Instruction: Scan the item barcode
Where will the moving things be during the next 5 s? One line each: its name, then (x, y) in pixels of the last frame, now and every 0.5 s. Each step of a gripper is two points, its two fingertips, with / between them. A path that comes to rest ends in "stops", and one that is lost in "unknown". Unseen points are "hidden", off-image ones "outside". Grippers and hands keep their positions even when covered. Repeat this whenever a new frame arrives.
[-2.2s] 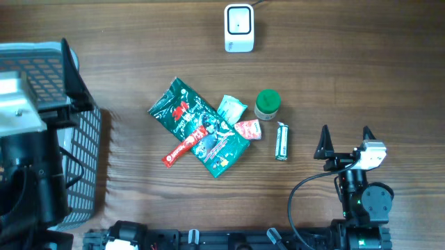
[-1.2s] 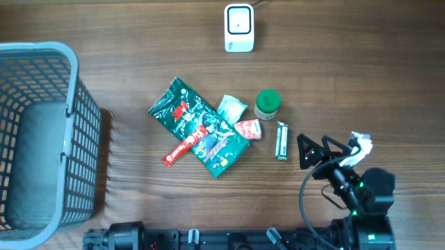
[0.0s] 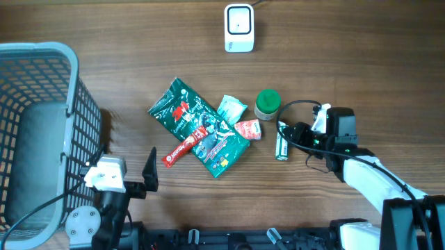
small green and white gum pack: (282, 141) (282, 141) (280, 141) (275, 142) (269, 143) (266, 143) (265, 143) (265, 143) (266, 144) (268, 145) (260, 148)
robot's left gripper: (109, 143)/(152, 149) (118, 158)/(157, 162) (124, 171)/(161, 175) stops
robot's right gripper: (285, 131)/(293, 135) (262, 128)/(268, 129) (280, 131)/(290, 132) (277, 128)/(284, 130) (291, 141)/(291, 141) (258, 148)/(278, 149) (262, 133)/(284, 134) (253, 128)/(282, 132) (258, 139)/(283, 143) (264, 138)/(283, 142) (267, 141)/(274, 142)

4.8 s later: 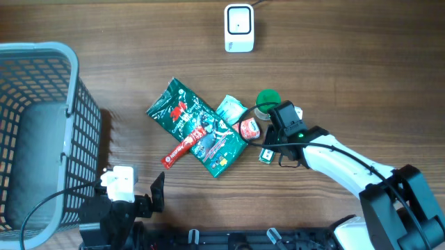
small green and white gum pack: (270, 145) (245, 153) (234, 170) (237, 132) (245, 76) hidden (343, 21) (395, 68) (407, 80) stops
robot's right gripper: (268, 138)/(280, 141) (244, 143)/(250, 143) (232, 159)/(233, 159) (232, 148)/(233, 147) (250, 80)/(252, 79) outside outside (406, 73)/(415, 79) (309, 37)/(341, 55) (256, 87)/(287, 84) (251, 106)/(281, 103)

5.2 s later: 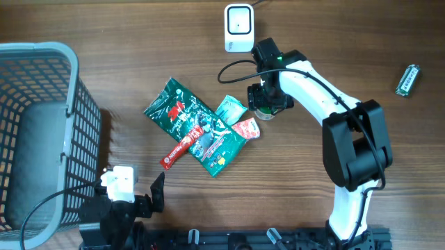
jar with green lid: (267, 104) (259, 113) (250, 123) (242, 132) hidden hidden (331, 7) (399, 76) stops
red Nescafe stick sachet: (181, 147) (181, 147) (181, 147) (181, 147) (181, 147) (181, 147) (181, 147) (181, 147) (181, 147) (181, 147) (190, 152)
robot's right gripper: (254, 107)/(278, 105) (257, 117)/(278, 116) (236, 127)/(258, 133) (225, 135)/(247, 141) (236, 59)/(260, 61) outside/(252, 1) (277, 12)/(299, 15) (388, 68)/(405, 90) (323, 47)/(346, 71) (187, 132)/(216, 141) (169, 136)/(196, 151)

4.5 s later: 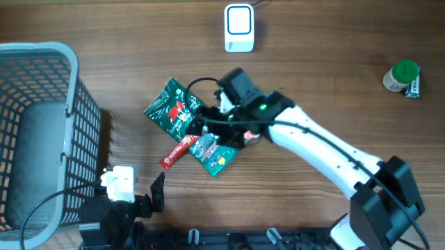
red Nescafe stick sachet: (181, 147) (190, 152) (198, 156) (207, 161) (231, 127) (253, 104) (249, 98) (233, 67) (222, 32) (240, 34) (318, 58)
small red and white packet: (248, 133) (253, 132) (259, 132) (265, 131) (271, 133) stops
green 3M gloves pouch: (195, 127) (202, 130) (208, 133) (215, 135) (220, 138) stops
robot's right gripper: (187, 132)/(216, 141) (169, 136)/(196, 151) (176, 141)/(193, 150) (208, 160)/(209, 161) (233, 135)/(233, 136) (254, 107)/(254, 108) (254, 105)/(254, 105) (235, 53)/(235, 53) (220, 24)/(220, 24) (225, 32)/(225, 32) (337, 56)/(337, 56)

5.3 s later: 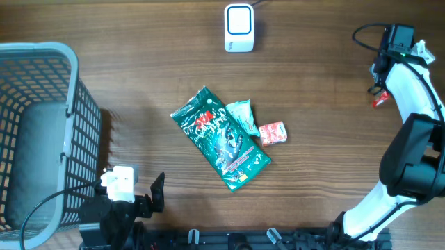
red Nescafe stick sachet: (393, 89) (387, 104) stops
light teal packet: (243, 118) (243, 118) (239, 120) (254, 127) (269, 133) (270, 134) (208, 141) (198, 130) (212, 108) (226, 86) (241, 64)
small red and white packet: (273, 133) (273, 133) (273, 133) (284, 134) (294, 134) stops
green 3M gloves pouch: (221, 138) (221, 138) (217, 141) (209, 148) (203, 154) stops
robot's right gripper: (393, 78)/(399, 84) (253, 91)/(279, 93) (220, 129)/(244, 123) (233, 138)/(245, 136) (251, 124)/(277, 120) (261, 131)/(269, 130) (209, 145)/(210, 146) (200, 134)/(199, 132) (196, 126)/(195, 123) (197, 109)/(198, 107) (240, 64)/(242, 63)

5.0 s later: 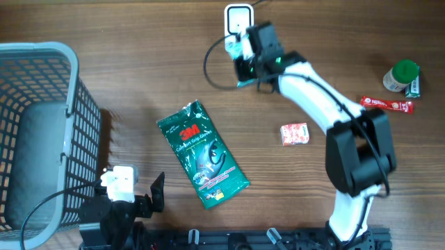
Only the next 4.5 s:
light teal packet: (241, 64) (302, 68) (363, 71) hidden (375, 72) stops
small red and white packet: (294, 134) (294, 134) (294, 134) (294, 134) (294, 134) (293, 133) (277, 166) (256, 167) (248, 106) (246, 21)
robot's right gripper: (240, 64)/(242, 63) (249, 43)/(251, 43) (358, 60)/(387, 73) (318, 78)/(352, 85) (294, 128)/(314, 131) (299, 133)/(299, 134) (285, 169)/(286, 170) (262, 176)/(262, 176) (244, 124)/(245, 124) (257, 23)/(258, 23)

